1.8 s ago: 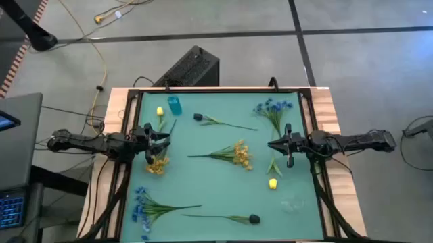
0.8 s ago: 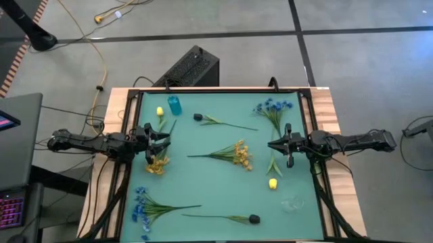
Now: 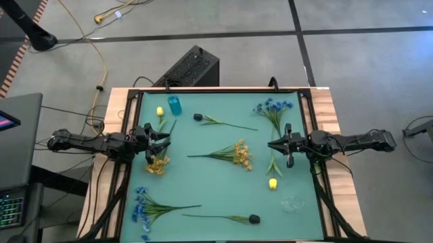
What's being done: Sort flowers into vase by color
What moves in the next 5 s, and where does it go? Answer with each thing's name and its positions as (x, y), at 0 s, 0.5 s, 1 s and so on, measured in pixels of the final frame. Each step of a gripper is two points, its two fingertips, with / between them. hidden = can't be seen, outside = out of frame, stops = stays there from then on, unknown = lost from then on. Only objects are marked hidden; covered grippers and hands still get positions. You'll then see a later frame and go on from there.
robot's left gripper: (170, 136)/(171, 143) (170, 136)/(171, 143) (170, 136)/(171, 143) (169, 134)/(171, 141) (166, 127)/(169, 134) (169, 126)/(172, 134) (175, 126)/(178, 135) stops
robot's right gripper: (268, 146)/(268, 144) (268, 146)/(268, 144) (268, 146)/(268, 144) (268, 146)/(268, 144) (268, 144)/(268, 142) (269, 137)/(269, 135) (267, 135)/(267, 133) (274, 141)/(269, 137) (279, 143)/(273, 140) (276, 145)/(271, 143) (271, 145)/(271, 145)

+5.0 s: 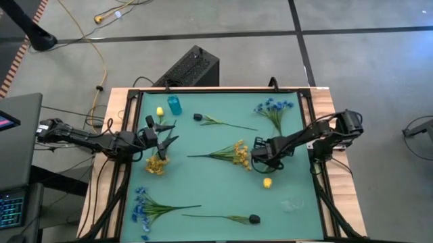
yellow tulip: (271, 164) (254, 167) (243, 138) (234, 122) (233, 117) (233, 115) (232, 117) (230, 114) (232, 108) (237, 97) (239, 97)
robot's left gripper: (176, 127)/(179, 136) (176, 127)/(179, 136) (176, 127)/(179, 136) (177, 128)/(180, 137) (183, 132)/(186, 141) (188, 133)/(191, 142) (188, 134)/(191, 143) (188, 134)/(191, 143) (190, 134)/(192, 143) (193, 119)/(195, 128) (193, 115)/(195, 123)
robot's right gripper: (271, 145)/(271, 145) (258, 151)/(258, 151) (243, 142)/(243, 142) (228, 131)/(228, 131) (225, 125)/(225, 125) (223, 128)/(223, 128) (220, 130)/(220, 130) (220, 130)/(220, 129) (222, 121)/(222, 121) (227, 110)/(227, 109) (228, 111)/(228, 111)

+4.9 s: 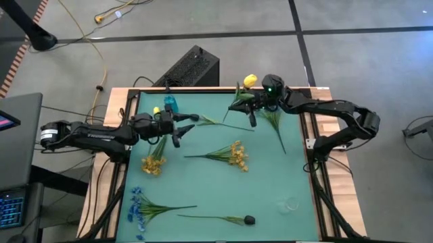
yellow tulip: (240, 95) (234, 105) (227, 114) (227, 121) (227, 127) (228, 134) (225, 134) (225, 144) (247, 162) (281, 176) (302, 182)
robot's left gripper: (193, 116)/(195, 125) (214, 116)/(215, 125) (223, 123)/(223, 132) (223, 126)/(222, 131) (223, 131)/(223, 133) (223, 141)/(223, 141) (223, 141)/(223, 141) (224, 154)/(224, 154) (252, 169)/(252, 169) (283, 186)/(283, 186) (295, 188)/(295, 188)
robot's right gripper: (228, 110)/(228, 110) (221, 128)/(221, 128) (220, 130)/(220, 130) (221, 131)/(221, 130) (221, 136)/(221, 136) (221, 142)/(221, 140) (232, 144)/(230, 135) (252, 137)/(252, 128) (254, 133)/(256, 127) (260, 133)/(261, 128) (260, 134)/(262, 129)

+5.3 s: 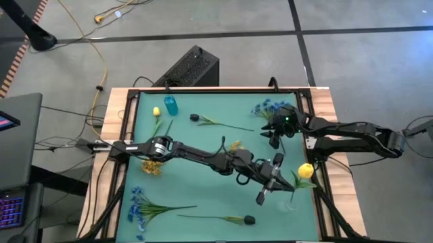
yellow tulip: (300, 181) (297, 183) (295, 185) (292, 187) (291, 187) stops
robot's left gripper: (294, 191)/(294, 191) (294, 192)/(294, 192) (291, 189)/(289, 194) (279, 181)/(275, 190) (258, 164)/(256, 173) (236, 146)/(236, 152) (208, 145)/(209, 150) (204, 147)/(206, 157) (202, 150)/(204, 161) (203, 154)/(204, 163) (208, 158)/(208, 158)

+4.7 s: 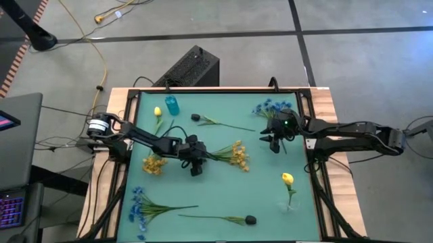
yellow flower bunch: (226, 156) (231, 144) (236, 131) (248, 130) (265, 136) (267, 137) (268, 137) (278, 133) (305, 126) (312, 130) (312, 135)
robot's left gripper: (203, 157)/(204, 162) (211, 151)/(212, 151) (226, 143)/(226, 143) (239, 149)/(239, 149) (250, 151)/(250, 151) (252, 150)/(252, 150) (252, 149)/(252, 150) (252, 144)/(252, 155) (247, 142)/(248, 155) stops
robot's right gripper: (260, 139)/(261, 134) (259, 139)/(260, 134) (251, 141)/(251, 134) (247, 148)/(244, 140) (250, 157)/(244, 143) (250, 156)/(244, 143) (249, 153)/(246, 146) (257, 148)/(256, 147) (288, 138)/(288, 137) (304, 150)/(303, 148) (306, 158)/(305, 157)

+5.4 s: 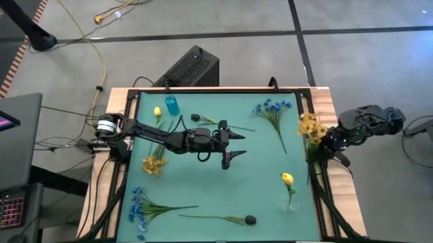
yellow flower bunch: (312, 138) (312, 140) (310, 172) (311, 182) (309, 189) (304, 200) (292, 205) stops
robot's left gripper: (245, 138)/(247, 151) (245, 138)/(246, 150) (245, 137)/(246, 150) (245, 137)/(246, 150) (245, 137)/(246, 150) (245, 137)/(246, 150) (245, 138)/(246, 150) (233, 141)/(234, 153) (184, 134)/(191, 142) (166, 130)/(173, 137) (161, 136)/(168, 143)
robot's right gripper: (307, 164)/(306, 163) (312, 169)/(311, 168) (310, 194)/(309, 193) (303, 197)/(302, 196) (298, 200)/(297, 198) (298, 203)/(295, 199) (305, 210)/(298, 197) (313, 205)/(307, 192) (314, 202)/(307, 189) stops

